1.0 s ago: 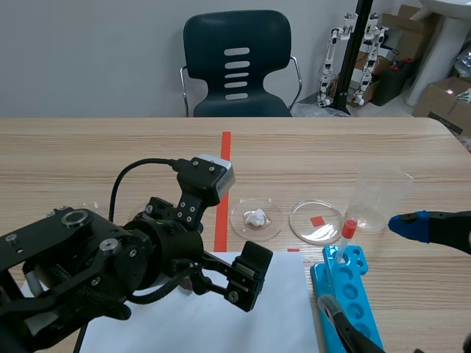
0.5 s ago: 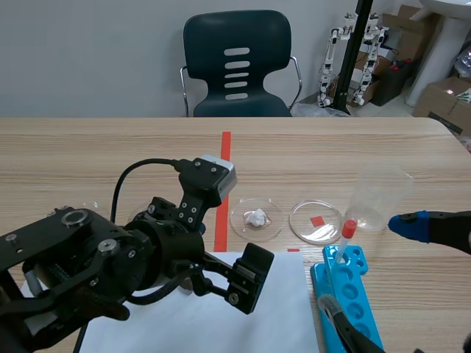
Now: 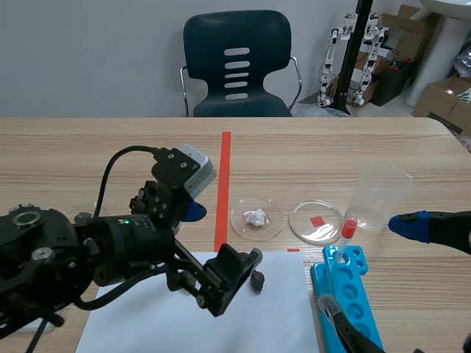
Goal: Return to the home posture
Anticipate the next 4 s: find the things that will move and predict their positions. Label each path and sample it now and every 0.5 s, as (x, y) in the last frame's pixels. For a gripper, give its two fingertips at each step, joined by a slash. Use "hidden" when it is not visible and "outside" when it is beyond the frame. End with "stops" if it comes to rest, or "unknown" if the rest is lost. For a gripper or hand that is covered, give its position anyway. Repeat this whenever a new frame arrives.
robot's left gripper: (204, 217)/(253, 252) (109, 211)/(156, 255) (51, 219)/(115, 269) (40, 245)/(104, 292) stops

